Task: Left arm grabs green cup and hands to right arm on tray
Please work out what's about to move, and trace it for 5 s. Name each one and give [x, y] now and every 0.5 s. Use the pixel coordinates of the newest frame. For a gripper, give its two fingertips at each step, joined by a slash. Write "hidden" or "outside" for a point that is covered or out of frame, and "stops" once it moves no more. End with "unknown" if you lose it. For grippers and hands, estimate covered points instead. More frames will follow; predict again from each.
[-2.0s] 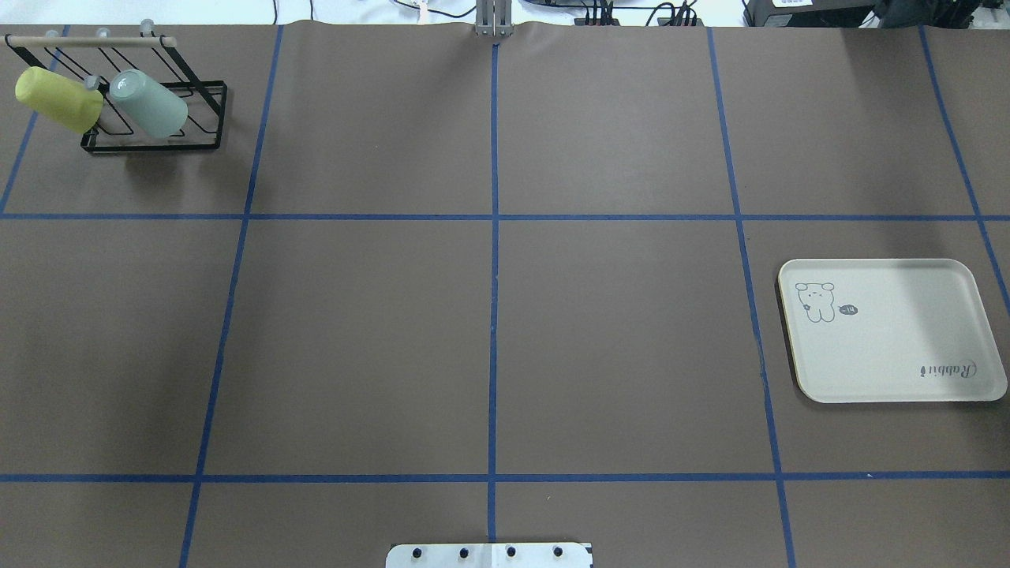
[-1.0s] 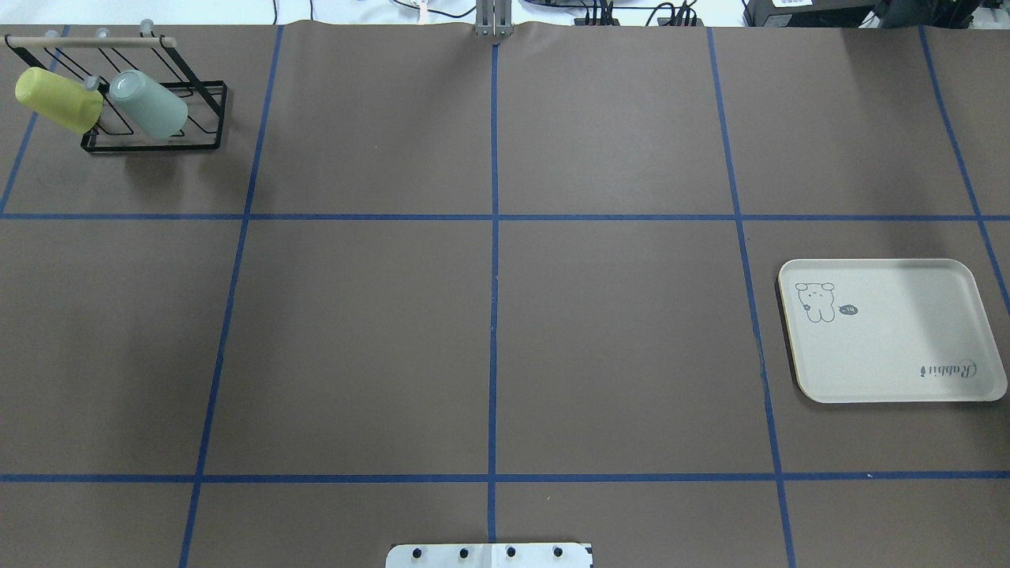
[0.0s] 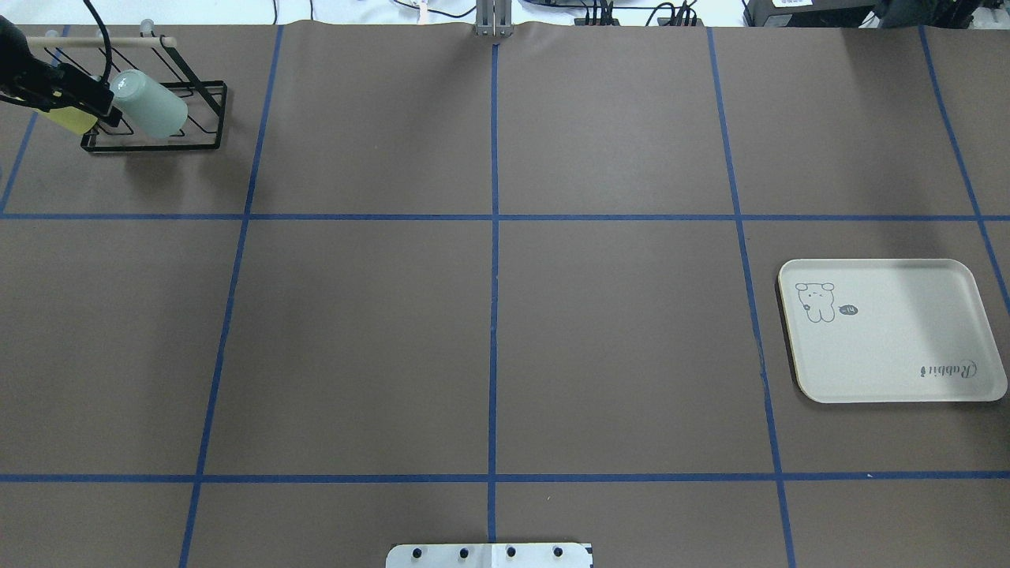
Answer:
robot's left gripper: [54, 105]/[116, 119] [92, 100]/[154, 97] [78, 88]/[141, 79] [105, 101]/[164, 89] [105, 110]/[163, 99] [109, 112]/[166, 102] [109, 109]/[167, 100] [103, 97]/[161, 87] [106, 92]/[163, 81] [110, 91]/[162, 82] [110, 81]/[150, 73]

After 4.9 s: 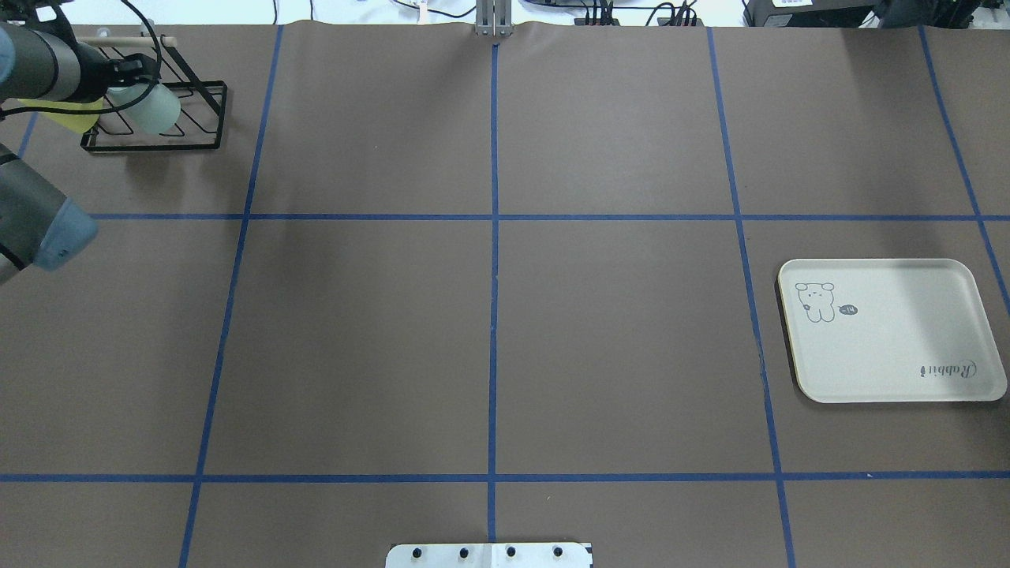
pale green cup: [142, 101] [135, 93] [128, 85] [107, 72] [87, 50] [100, 29] [179, 26] [278, 75] [371, 145] [436, 190] [449, 191]
robot's left gripper: [113, 85]/[153, 77] [101, 68]/[142, 60] [100, 64]/[140, 55] [62, 49]/[107, 39] [36, 22]/[85, 12] [56, 12]/outside [147, 22]/outside [250, 92]/[270, 34] [359, 179]/[380, 118] [407, 213]/[429, 150] [415, 215]/[435, 150]
robot's right gripper: outside outside outside outside [965, 138]/outside [825, 89]/[875, 103] [723, 90]/[751, 124] [637, 147]/[652, 187] [554, 202]/[569, 238] [522, 238]/[530, 271] [526, 234]/[529, 267]

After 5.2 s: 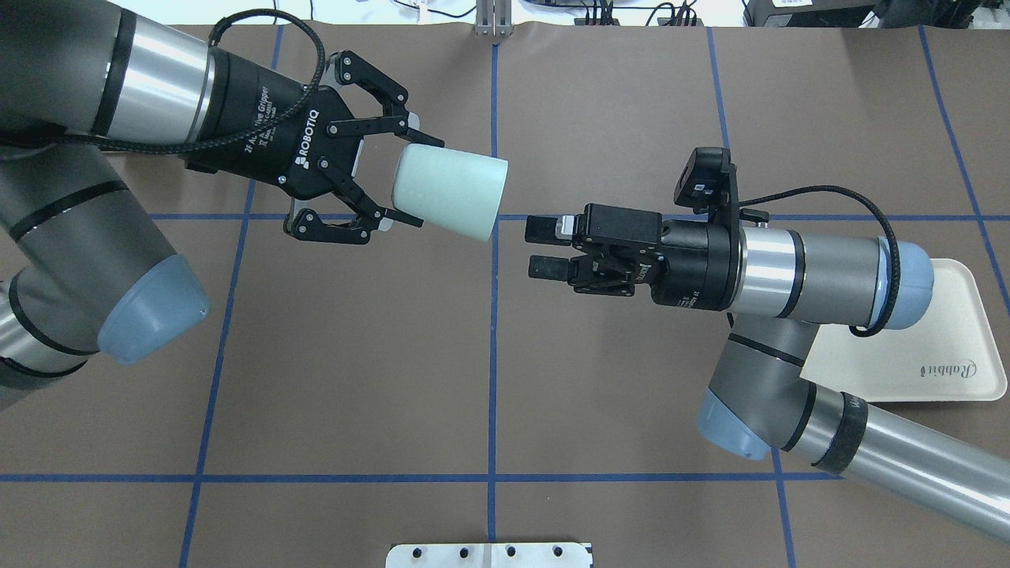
pale green cup: [451, 191] [469, 218] [481, 229] stops
robot's left gripper: [419, 218]/[438, 152] [436, 243]/[455, 177] [448, 256]/[467, 189] stops
robot's right gripper: [526, 230]/[529, 264] [526, 226]/[528, 260] [522, 231]/[525, 264] [511, 236]/[514, 264] [506, 234]/[509, 260] [502, 231]/[505, 253] [499, 235]/[501, 248] [499, 237]/[501, 248] [499, 241]/[500, 251] stops

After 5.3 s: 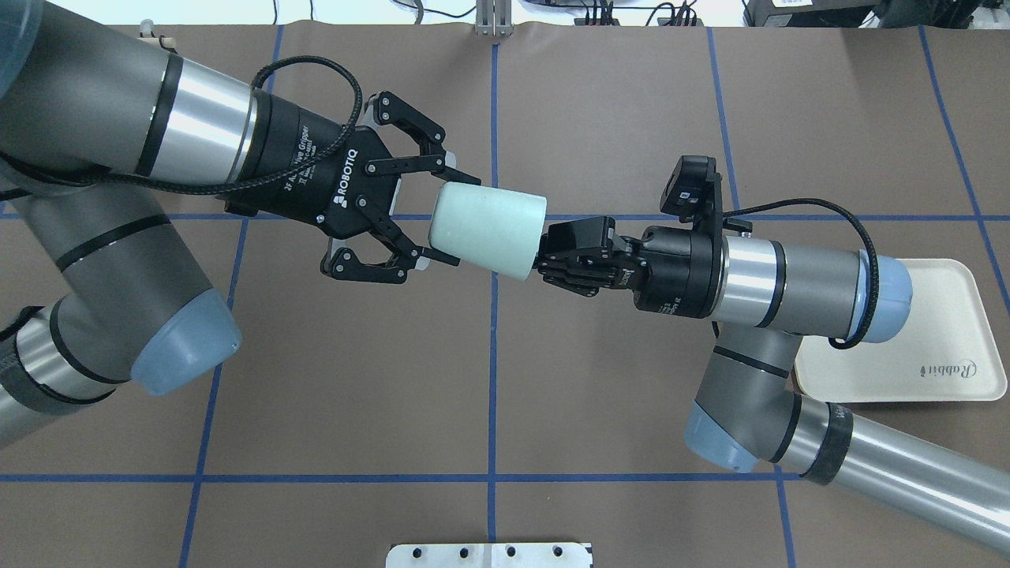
pale green cup: [488, 229] [474, 229] [481, 224] [535, 172] [601, 131] [650, 120] [699, 120] [789, 170] [868, 246] [872, 285] [889, 296]
robot's left gripper: [455, 256]/[474, 189] [444, 269]/[472, 171] [442, 269]/[470, 171] [438, 267]/[467, 169] [431, 260]/[470, 173] [404, 219]/[451, 156] [335, 141]/[386, 95] [239, 94]/[298, 62] [137, 88]/[208, 74] [103, 100]/[175, 92] [33, 122]/[105, 123]
robot's right gripper: [497, 245]/[498, 249] [497, 245]/[498, 246] [506, 240]/[506, 241] [555, 186]/[555, 187] [622, 140]/[622, 140] [678, 123]/[679, 123] [738, 117]/[739, 117] [826, 164]/[828, 164] [898, 241]/[901, 240] [891, 283]/[893, 282] [911, 290]/[913, 290]

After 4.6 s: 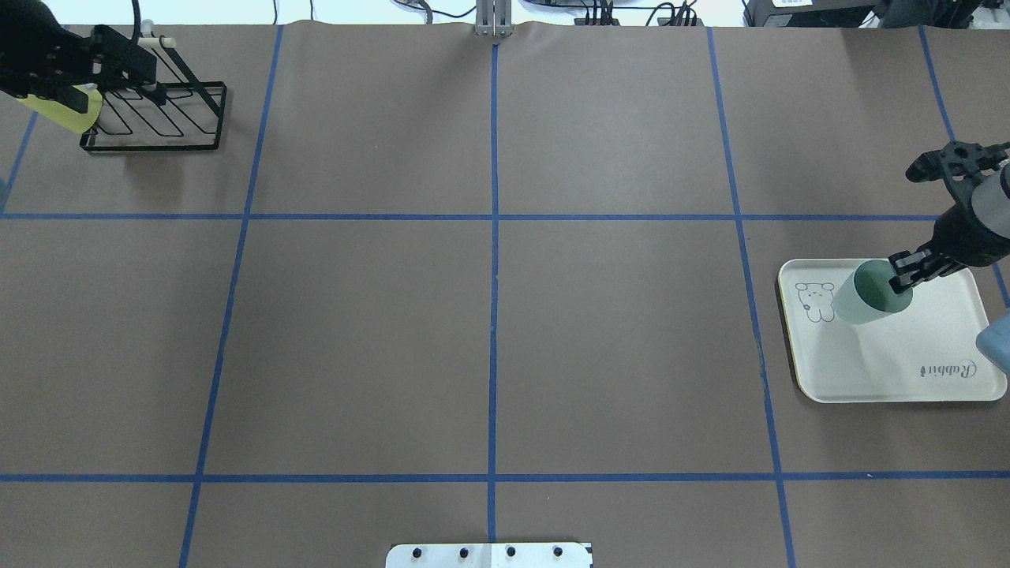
pale green cup: [871, 293] [892, 297] stops
robot's left gripper: [89, 104]/[161, 98] [22, 126]/[95, 128] outside/[51, 130] outside/[28, 130] outside outside outside outside outside outside outside
robot's right gripper: [894, 287]/[896, 287] [914, 291]/[916, 291] [916, 290]/[926, 286] [929, 268]/[976, 256] [1003, 235]/outside outside outside outside outside outside outside

